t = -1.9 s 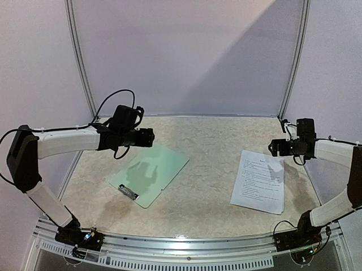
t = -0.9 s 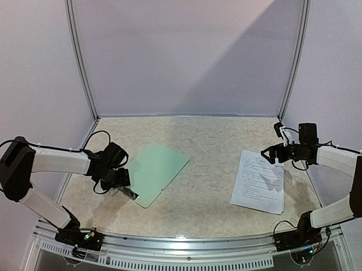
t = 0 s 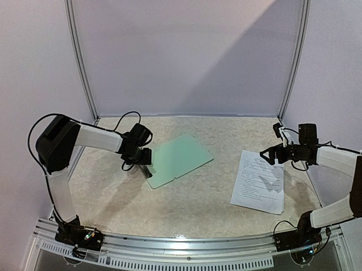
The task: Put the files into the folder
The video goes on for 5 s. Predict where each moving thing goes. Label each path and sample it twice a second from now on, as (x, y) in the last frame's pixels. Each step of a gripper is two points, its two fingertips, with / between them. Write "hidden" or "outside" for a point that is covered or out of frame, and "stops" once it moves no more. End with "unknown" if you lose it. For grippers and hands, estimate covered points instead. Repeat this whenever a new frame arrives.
green clipboard folder: (172, 160) (175, 159) (175, 159) (178, 159) (190, 174) stops
robot's left gripper: (135, 160)/(149, 160) (135, 143)/(151, 143) (137, 165)/(151, 165) (145, 163)/(154, 163) (154, 170)/(163, 172) (152, 171)/(164, 171) (151, 172)/(161, 171) (154, 171)/(162, 170) stops
robot's right gripper: (261, 154)/(274, 148) (259, 155)/(272, 150) (258, 157)/(270, 152) (255, 159)/(266, 153) (228, 174)/(234, 166) (216, 178)/(217, 176) (216, 182)/(217, 181) stops

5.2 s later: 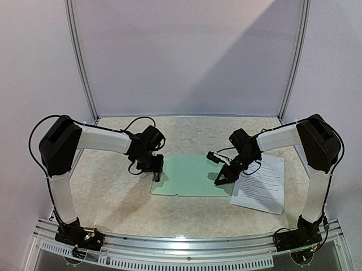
robot's left gripper: (154, 170)/(162, 170) (156, 171)/(161, 171) (157, 170)/(163, 170) (157, 170)/(163, 170) (158, 170)/(165, 170) (156, 171)/(164, 172) (156, 172)/(163, 173) (162, 174)/(162, 174) (157, 174)/(165, 175) (151, 171)/(161, 172) (147, 171)/(157, 172)
robot's right gripper: (217, 184)/(218, 182) (217, 185)/(218, 183) (222, 171)/(223, 168) (222, 179)/(224, 177) (221, 184)/(223, 182) stops

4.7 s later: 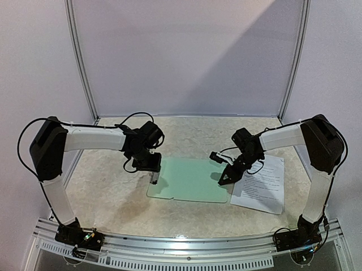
robot's left gripper: (149, 168)/(159, 169) (148, 174)/(158, 175) (151, 174)/(158, 175) (153, 173)/(158, 173) (154, 173)/(159, 173) (154, 172)/(161, 172) (158, 170)/(162, 170) stops

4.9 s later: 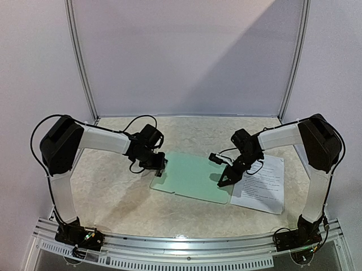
green clipboard folder: (193, 177) (194, 177) (194, 177) (193, 179) (190, 180) (189, 182) stops
printed white paper sheet: (259, 181) (259, 181) (259, 181) (259, 181) (259, 181) (259, 181) (259, 181) (259, 181) (258, 181) (258, 176) (257, 166)
robot's left gripper: (159, 168)/(163, 168) (160, 169)/(164, 168) (160, 169)/(164, 169) (159, 170)/(163, 170) (156, 172)/(160, 172) stops
robot's right gripper: (220, 186)/(221, 183) (220, 186)/(222, 184) (221, 186)/(222, 183) (214, 166)/(216, 162) (256, 160)/(262, 159) (276, 168)/(281, 170) (280, 171)/(285, 174) (279, 172)/(285, 176) (277, 176)/(282, 179) (276, 177)/(276, 177) (280, 150)/(280, 150)

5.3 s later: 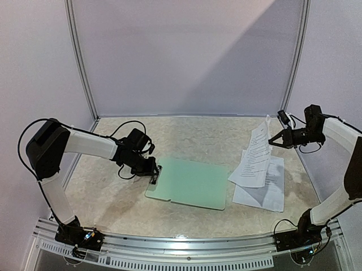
printed white paper sheet: (255, 158) (243, 138) (228, 168) (217, 178) (206, 200) (205, 202) (203, 197) (203, 196) (201, 195) (197, 190) (193, 187)
robot's right gripper: (270, 142)/(270, 142) (257, 128)/(257, 128) (231, 161)/(231, 161) (229, 165)/(229, 165) (213, 185)/(213, 185) (209, 176)/(209, 176) (204, 171)/(207, 167) (225, 197)/(227, 187) (214, 192)/(216, 181) (202, 193)/(203, 182) (196, 188)/(198, 178)

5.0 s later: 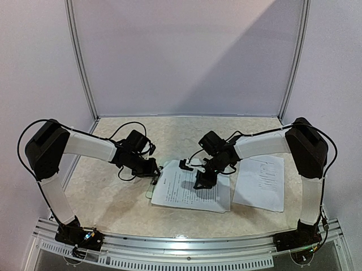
robot's right gripper: (196, 188)/(199, 178) (198, 188)/(202, 179) (199, 188)/(203, 179) (198, 187)/(202, 179) (193, 185)/(197, 176) (198, 197)/(198, 185) (184, 196)/(184, 184) (176, 191)/(178, 179) (175, 192)/(177, 180) (177, 188)/(179, 176) (205, 177)/(209, 165)

